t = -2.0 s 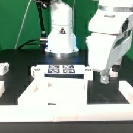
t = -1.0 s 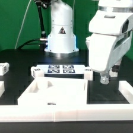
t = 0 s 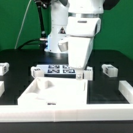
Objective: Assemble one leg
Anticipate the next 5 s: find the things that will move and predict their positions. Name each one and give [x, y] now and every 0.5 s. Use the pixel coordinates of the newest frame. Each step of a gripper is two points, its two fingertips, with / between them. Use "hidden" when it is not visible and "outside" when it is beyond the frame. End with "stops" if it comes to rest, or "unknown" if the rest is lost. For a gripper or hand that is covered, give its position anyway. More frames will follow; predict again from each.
white square tabletop: [57, 93] [57, 93] [57, 93] [57, 93] [56, 93] [57, 92] [69, 93] [73, 93] [94, 93] [98, 94] [98, 94]
gripper: [80, 78]/[83, 70] [77, 81]/[79, 73] [64, 85]/[67, 78] [59, 88]/[63, 82] [61, 85]/[61, 85] [61, 85]/[61, 85] [67, 85]/[67, 85] [68, 86]/[68, 85] [88, 86]/[88, 85] [92, 87]/[92, 86] [92, 88]/[91, 85]

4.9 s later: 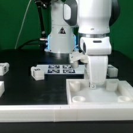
gripper: [92, 87]/[92, 86] [93, 90]/[90, 83] [94, 90]/[91, 81] [100, 71]/[98, 65] [97, 68]/[103, 63] [100, 66]/[114, 63] [106, 65]/[123, 63] [105, 65]/[123, 62] [105, 64]/[121, 61] [104, 67]/[120, 64] [103, 70]/[118, 67]

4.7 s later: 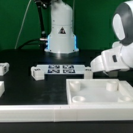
white table leg with tags: [110, 70] [111, 70] [111, 70] [111, 70] [113, 57] [112, 55] [110, 55] [109, 55] [113, 57] [112, 59] [121, 65]
gripper: [104, 69]/[119, 66] [103, 71]/[118, 68] [107, 70]/[114, 68] [107, 69]/[114, 68] [109, 55]/[116, 54] [107, 59]/[114, 58] [99, 57]/[107, 55] [100, 57]/[109, 56] [108, 59]/[117, 57] [107, 59]/[116, 58] [115, 66]/[125, 64]

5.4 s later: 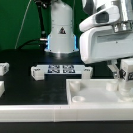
white table leg with tags: [128, 76] [127, 81] [127, 85] [127, 86] [127, 86] [127, 86] [127, 86] [127, 86] [127, 85] [126, 85] [126, 86]
gripper: [121, 77]/[131, 75] [121, 82]/[131, 80] [121, 86]/[131, 84] [117, 87]/outside [114, 87]/outside [112, 82]/outside [116, 80]/outside [117, 80]/outside [123, 78]/outside [120, 77]/outside [120, 76]/[132, 77]

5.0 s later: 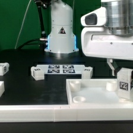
gripper: [120, 76]/[132, 77] [121, 75]/[130, 79] [124, 74]/[129, 79] [119, 73]/outside [115, 76]/outside [113, 79]/outside [117, 80]/outside [121, 79]/outside [120, 78]/[132, 79] [122, 77]/[131, 81] [126, 76]/[129, 81]

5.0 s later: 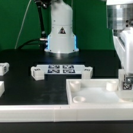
gripper: [126, 76]/[129, 81] [124, 75]/[130, 83] [118, 75]/outside [115, 76]/outside [112, 79]/outside [120, 79]/[132, 79] [120, 78]/[132, 80] [119, 78]/[129, 82] [121, 77]/[124, 82] [122, 75]/[125, 84] [119, 74]/outside

